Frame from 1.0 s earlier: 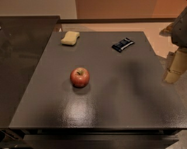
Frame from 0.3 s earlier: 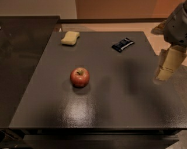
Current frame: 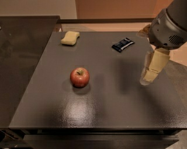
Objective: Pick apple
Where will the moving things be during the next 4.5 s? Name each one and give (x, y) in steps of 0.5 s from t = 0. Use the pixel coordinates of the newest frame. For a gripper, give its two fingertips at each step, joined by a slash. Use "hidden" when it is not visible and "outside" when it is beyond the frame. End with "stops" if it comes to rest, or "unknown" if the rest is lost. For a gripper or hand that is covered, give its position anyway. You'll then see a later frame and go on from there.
red apple: (80, 77) (80, 77) (80, 77) (80, 77) (80, 77) (80, 77) (80, 77) (80, 76) (81, 73) (82, 66)
robot gripper: (143, 83)/(138, 34) (127, 84)/(121, 39) (112, 86)/(107, 43) (100, 88)/(96, 46) (91, 89)/(87, 49) (87, 92)/(83, 52) (82, 91)/(79, 60) (79, 87)/(77, 66) (79, 84)/(78, 63) (81, 78)/(79, 56)

